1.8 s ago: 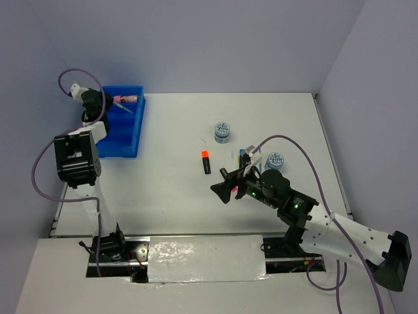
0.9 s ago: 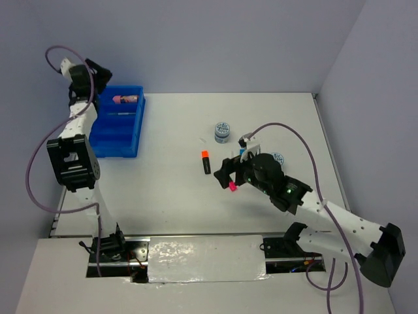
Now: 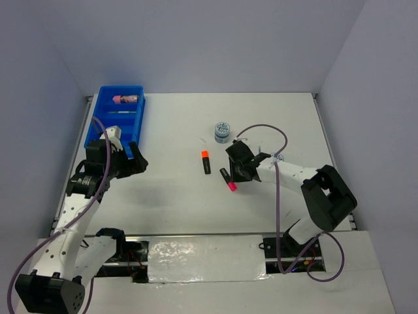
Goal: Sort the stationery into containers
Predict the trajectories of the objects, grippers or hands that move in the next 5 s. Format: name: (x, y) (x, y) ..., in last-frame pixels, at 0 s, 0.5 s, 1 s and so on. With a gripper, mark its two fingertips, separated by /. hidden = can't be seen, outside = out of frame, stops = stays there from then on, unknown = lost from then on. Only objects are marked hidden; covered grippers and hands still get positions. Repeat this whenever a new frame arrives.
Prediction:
yellow pen: hidden (238, 169) (238, 169) (249, 154) (254, 151) (253, 160) (250, 166) (250, 167) (238, 171) (220, 178) (202, 184)
clear pen cap: (202, 139) (202, 139) (202, 139) (202, 139) (202, 139) (202, 139) hidden hidden hidden hidden (182, 146)
robot's left gripper: (126, 167)/(147, 162) (126, 165)/(147, 161) (126, 165)/(147, 161) (151, 157)/(171, 151) (188, 136)/(203, 129) (194, 138)/(207, 131) (197, 138)/(206, 135) (199, 141)/(203, 139) (197, 145)/(198, 145) (193, 120)/(194, 120) (185, 144)/(186, 144)
robot's right gripper: (234, 178)/(241, 178) (236, 177)/(241, 177) (238, 176)/(240, 176) (246, 160)/(248, 160) (255, 164)/(257, 164) (255, 172)/(256, 172) (250, 175)/(252, 174) (249, 175)/(251, 175) (247, 176)/(249, 176) (225, 189)/(226, 188) (198, 203)/(199, 202)

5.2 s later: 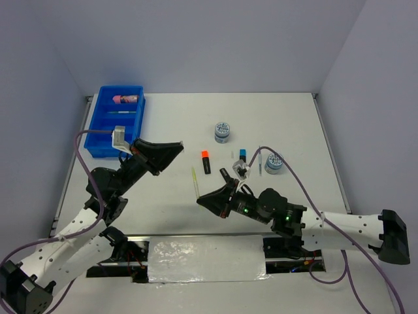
yellow pen: (196, 186) (192, 182) (189, 181) (187, 179) (187, 179) (187, 179) (187, 179) (187, 177) (187, 173) (187, 165) (183, 163)
robot's right gripper: (197, 199)/(198, 198) (192, 191)/(193, 190) (190, 192)/(191, 190) (188, 191)/(189, 190) (188, 189)/(189, 187) (187, 189)/(189, 188) (188, 190)/(189, 188) (188, 188)/(189, 186) (189, 183)/(190, 182) (188, 174)/(189, 173) (183, 174)/(185, 173)

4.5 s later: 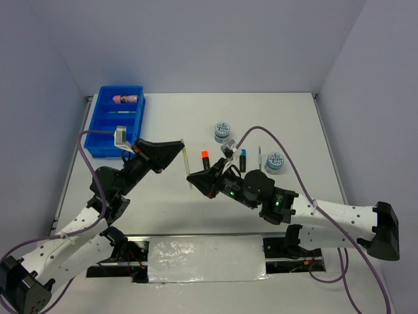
yellow pen: (187, 166) (183, 163) (183, 162) (186, 162) (185, 165) (185, 167) (183, 168) (180, 165) (176, 159) (171, 149) (159, 134)
clear pen cap: (183, 144) (179, 143) (178, 142) (182, 143) (181, 145) (180, 146) hidden hidden hidden (162, 131) (149, 119)
robot's left gripper: (183, 143)/(183, 144) (182, 142)/(183, 144) (185, 146)/(189, 151) (190, 155)/(191, 156) (188, 149)/(193, 165) (175, 135)/(183, 150) (183, 142)/(184, 144) (181, 142)/(182, 143) (172, 137)/(173, 138) (180, 147)/(181, 148) (160, 128)/(160, 128)
robot's right gripper: (188, 175)/(189, 174) (184, 175)/(185, 173) (185, 171)/(186, 170) (180, 179)/(187, 168) (181, 174)/(182, 173) (181, 177)/(182, 175) (180, 181)/(181, 179) (179, 175)/(180, 173) (176, 171)/(177, 169) (172, 163)/(174, 162) (190, 172)/(208, 159)

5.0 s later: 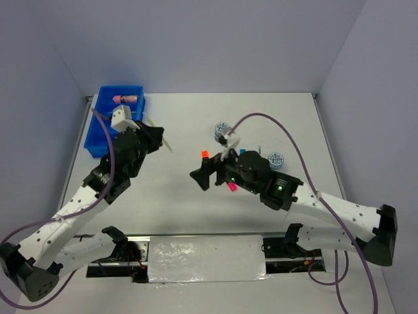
yellow pen: (159, 133) (125, 113) (120, 102) (121, 108) (122, 112) stops
blue pen: (260, 161) hidden (260, 161) (260, 161) (260, 161) hidden (260, 161) (260, 161) (260, 161) (259, 159) (265, 140)
clear pen cap: (148, 119) hidden hidden hidden hidden hidden hidden (108, 115) stops
robot's left gripper: (160, 128)/(160, 128) (117, 107)/(118, 107) (111, 96)/(111, 96) (114, 104)/(115, 101) (112, 110)/(117, 98) (105, 86)/(114, 68) (133, 138)/(154, 129) (128, 160)/(150, 155) (130, 161)/(152, 157) (131, 162)/(153, 157) (178, 151)/(199, 151)
robot's right gripper: (190, 172)/(209, 159) (217, 177)/(235, 168) (207, 189)/(224, 178) (206, 190)/(223, 178) (205, 191)/(222, 179) (221, 166)/(242, 164) (248, 153)/(258, 153) (257, 156)/(263, 156) (258, 161)/(265, 160) (257, 161)/(257, 161) (267, 139)/(267, 139)

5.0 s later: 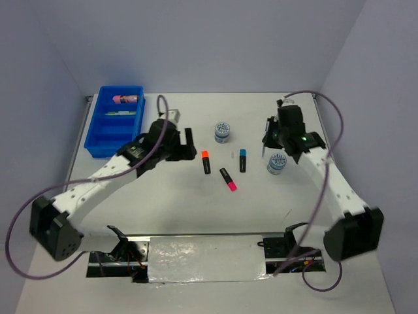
blue pen: (265, 139) (270, 151) (271, 157) (269, 159) (265, 159) (257, 161) (228, 170) (200, 178) stops
clear pen cap: (233, 154) (233, 154) hidden hidden hidden hidden hidden (191, 144) (195, 147) stops
robot's left gripper: (173, 152)/(194, 152) (220, 145)/(233, 146) (227, 151)/(237, 153) (227, 152)/(235, 153) (230, 153)/(231, 153) (226, 146)/(227, 146) (195, 129)/(196, 129) (188, 137)/(188, 138) (194, 142)/(194, 142) stops
robot's right gripper: (265, 141)/(265, 141) (272, 159)/(272, 159) (271, 160)/(271, 160) (269, 161)/(269, 161) (268, 161)/(268, 161) (259, 163)/(259, 163) (214, 187)/(214, 187) (197, 181)/(197, 181) stops

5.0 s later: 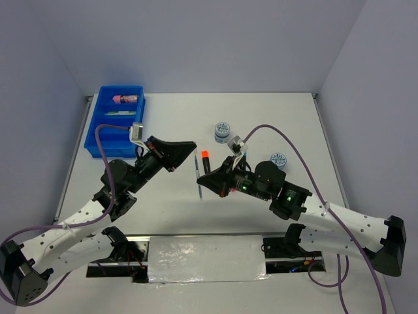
blue pen: (198, 177) (200, 174) (198, 170) (197, 164) (200, 164) (200, 166) (197, 165) (196, 164) (194, 161) (195, 161) (191, 159)
clear pen cap: (196, 148) (197, 148) (196, 148) (195, 143) (199, 143) (199, 146) (195, 146) hidden hidden hidden (184, 139)
robot's left gripper: (194, 143)/(195, 143) (195, 143)/(196, 143) (195, 144)/(195, 144) (193, 145)/(199, 150) (205, 151)/(205, 152) (204, 153)/(205, 155) (197, 138)/(201, 144) (201, 139)/(202, 141) (196, 138)/(197, 139) (194, 139)/(195, 140) (187, 137)/(194, 140)
robot's right gripper: (198, 179)/(198, 179) (200, 177)/(200, 177) (198, 171)/(198, 171) (197, 166)/(197, 166) (197, 166)/(199, 164) (192, 166)/(193, 165) (188, 166)/(190, 165) (188, 164)/(189, 163) (187, 160)/(189, 158) (188, 161)/(189, 159) (186, 158)/(187, 156)

